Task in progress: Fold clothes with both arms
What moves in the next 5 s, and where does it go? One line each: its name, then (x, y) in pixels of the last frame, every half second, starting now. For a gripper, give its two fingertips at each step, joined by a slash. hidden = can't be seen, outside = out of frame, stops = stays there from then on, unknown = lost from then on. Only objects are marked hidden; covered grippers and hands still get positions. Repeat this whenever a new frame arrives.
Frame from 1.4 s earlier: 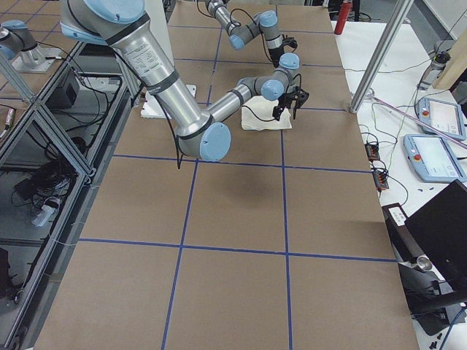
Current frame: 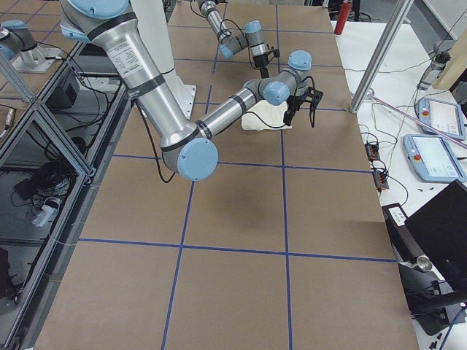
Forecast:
robot's left gripper: (267, 87)/(268, 89) (266, 92)/(267, 93) (259, 92)/(258, 93) (251, 88)/(249, 88) (244, 90)/(242, 89) (250, 87)/(248, 88) (255, 88)/(253, 88) (253, 91)/(250, 90) (241, 95)/(239, 94) (229, 87)/(226, 84) (242, 69)/(240, 67)
robot's right gripper: (297, 111)/(288, 125) (298, 110)/(289, 124) (299, 110)/(290, 124) (299, 110)/(290, 124) (299, 111)/(291, 125) (300, 111)/(291, 126) (300, 111)/(292, 126) (302, 112)/(294, 127) (303, 113)/(295, 128) (304, 114)/(296, 129) (302, 116)/(296, 132)

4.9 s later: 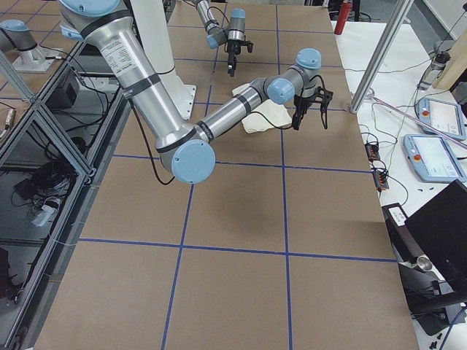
robot's left gripper: (233, 76)/(231, 73) (270, 45)/(267, 46) (292, 4)/(288, 11) outside outside outside stops
robot's right gripper: (303, 114)/(296, 129) (301, 133)/(300, 150) (297, 179)/(301, 198) (273, 217)/(277, 240) (263, 224)/(267, 249) (254, 226)/(255, 251) (252, 229)/(251, 256) (253, 229)/(252, 256) (254, 228)/(253, 255) stops

